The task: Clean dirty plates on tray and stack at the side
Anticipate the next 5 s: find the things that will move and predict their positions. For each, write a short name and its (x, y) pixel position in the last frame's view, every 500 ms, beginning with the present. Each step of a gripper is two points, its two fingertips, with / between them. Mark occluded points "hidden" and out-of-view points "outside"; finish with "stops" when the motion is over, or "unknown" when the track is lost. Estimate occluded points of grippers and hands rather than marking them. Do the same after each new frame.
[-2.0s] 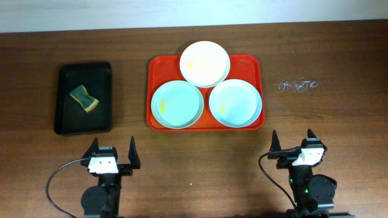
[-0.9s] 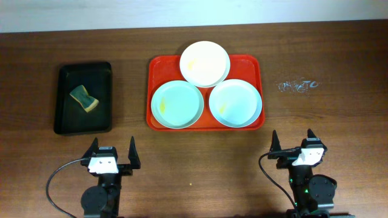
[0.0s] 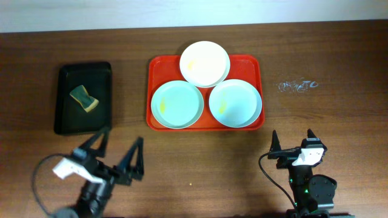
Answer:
green and yellow sponge: (84, 98) (84, 98) (84, 98) (84, 98) (81, 99) (78, 97) (163, 99) (177, 101) stops
robot's left gripper: (108, 125)/(139, 137) (87, 77)/(122, 67) (62, 101)/(77, 86) (78, 102)/(92, 90) (81, 98)/(81, 98) (77, 97)/(77, 97) (174, 85)/(174, 85) (160, 89)/(188, 86) (104, 101)/(137, 91) (110, 112)/(140, 101) (110, 112)/(140, 101)
robot's right gripper: (276, 132)/(309, 131) (276, 132)/(309, 131) (276, 132)/(309, 131) (276, 132)/(309, 131) (276, 132)/(309, 131) (276, 132)/(309, 131) (276, 132)/(309, 131) (276, 132)/(309, 131) (270, 133)/(301, 130) (307, 124)/(342, 122) (198, 87)/(217, 85)

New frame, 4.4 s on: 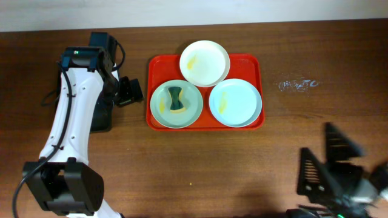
green and yellow sponge: (176, 100) (176, 100) (176, 100) (176, 100) (176, 100) (174, 101) (171, 102) (168, 104) (177, 102) (137, 98) (116, 99)
pale green plate: (177, 104) (177, 104) (177, 104) (177, 104) (176, 104) (175, 105) (175, 105) (175, 105) (173, 105) (180, 103) (187, 90)
robot's left gripper: (109, 113)/(140, 102) (110, 112)/(140, 101) (110, 108)/(140, 97) (112, 113)/(141, 102) (151, 97)/(160, 95) (172, 103)/(182, 100) (158, 103)/(158, 103) (165, 104)/(165, 104) (177, 103)/(177, 103) (146, 95)/(146, 95) (107, 98)/(107, 98)
robot's right gripper: (306, 147)/(329, 122) (208, 87)/(229, 86) (191, 96)/(205, 93) (193, 99)/(204, 96) (198, 99)/(198, 99) (197, 99)/(198, 99) (197, 100)/(198, 99) (197, 100)/(198, 99) (196, 100)/(197, 100) (197, 100)/(197, 100) (192, 56)/(192, 56)

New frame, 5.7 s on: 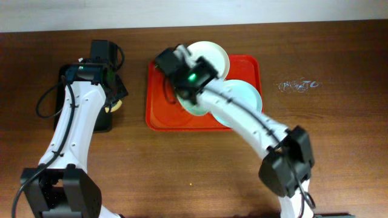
green and yellow sponge: (111, 101) (112, 101) (113, 101) (113, 101) (113, 101) (144, 97) (168, 104) (164, 110) (152, 111) (134, 110) (123, 109)
pale green plate: (197, 91) (290, 70) (295, 79) stops
white plate: (204, 64) (204, 64) (204, 64) (192, 77) (176, 94) (174, 103) (174, 104) (174, 104) (193, 93) (226, 75) (275, 69)
robot's left gripper: (108, 98)/(108, 98) (110, 98)/(110, 98) (111, 98)/(111, 98) (111, 98)/(111, 98) (111, 98)/(111, 98) (144, 94)/(144, 94) (167, 106)/(167, 106) (173, 109)/(173, 109) (133, 99)/(133, 99) (120, 105)/(120, 105) (121, 107)/(121, 107)
robot's right gripper: (207, 69)/(207, 69) (329, 82)/(329, 82) (274, 29)/(300, 35) (218, 69)/(218, 69) (197, 93)/(203, 92) (197, 98)/(197, 98) (197, 99)/(197, 99) (197, 99)/(197, 99) (201, 94)/(201, 94) (202, 37)/(202, 37) (324, 79)/(324, 79)

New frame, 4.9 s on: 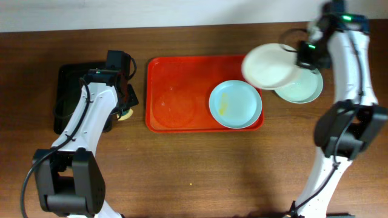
green and yellow sponge: (122, 109) (124, 108) (125, 108) (131, 106) (160, 102) (185, 104) (171, 106) (134, 92) (99, 103) (84, 107) (84, 107)
white plate: (271, 67) (291, 76) (297, 79) stops
light blue plate: (235, 104) (235, 104) (235, 104) (214, 99) (203, 101) (190, 106) (186, 105) (191, 101) (199, 93) (232, 85) (281, 77)
robot's left gripper: (120, 107)/(120, 107) (122, 106)/(122, 106) (123, 106)/(123, 106) (124, 105)/(124, 105) (164, 94)/(164, 94) (173, 106)/(173, 106) (173, 107)/(173, 107) (90, 94)/(90, 94) (81, 100)/(91, 92) (67, 94)/(89, 71) (67, 94)/(89, 71)
robot's right gripper: (303, 67)/(303, 67) (304, 72)/(318, 79) (249, 108)/(262, 113) (230, 105)/(244, 107) (219, 106)/(220, 106) (214, 107)/(215, 107) (213, 107)/(215, 107) (211, 108)/(214, 108) (214, 108)/(214, 108) (217, 53)/(217, 53) (288, 68)/(289, 68)

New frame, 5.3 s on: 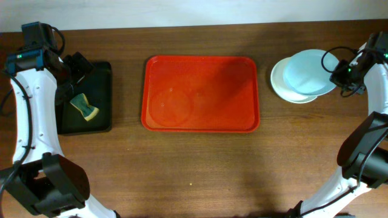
light blue plate: (311, 73) (298, 78) stops
robot's left gripper: (67, 94)/(90, 71) (67, 94)/(90, 71) (67, 94)/(90, 71) (67, 94)/(90, 71) (67, 94)/(90, 71) (65, 94)/(88, 72) (86, 128)/(122, 125) (98, 138)/(132, 138) (95, 140)/(128, 137) stops
robot's right gripper: (338, 80)/(338, 80) (294, 91)/(321, 102) (294, 167)/(332, 173) (270, 131)/(300, 126) (273, 133)/(305, 130) stops

